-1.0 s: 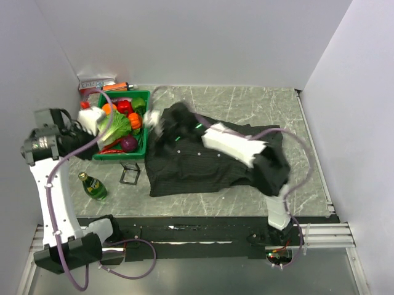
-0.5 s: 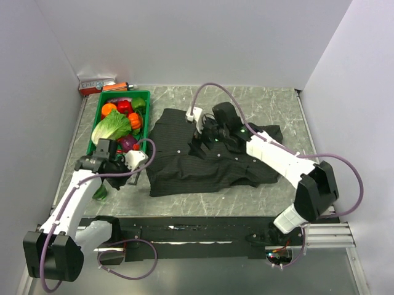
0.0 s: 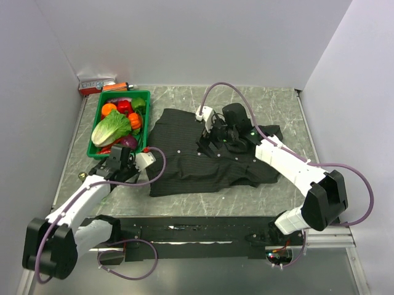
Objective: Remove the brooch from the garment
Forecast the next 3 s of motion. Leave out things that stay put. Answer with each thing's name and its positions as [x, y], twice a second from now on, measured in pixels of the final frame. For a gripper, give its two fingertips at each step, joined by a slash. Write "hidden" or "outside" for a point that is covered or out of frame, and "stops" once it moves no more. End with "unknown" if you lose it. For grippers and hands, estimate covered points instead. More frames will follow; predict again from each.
robot's left gripper: [124, 172]/[124, 172] [124, 174]/[124, 174] [125, 175]/[125, 175] [124, 173]/[124, 173] [124, 172]/[126, 175] [126, 168]/[130, 175] [135, 176]/[139, 185]
robot's right gripper: [197, 150]/[207, 131] [198, 150]/[207, 131] [199, 149]/[208, 131] [199, 150]/[208, 132] [199, 149]/[208, 131] [199, 149]/[209, 131] [203, 147]/[214, 130]

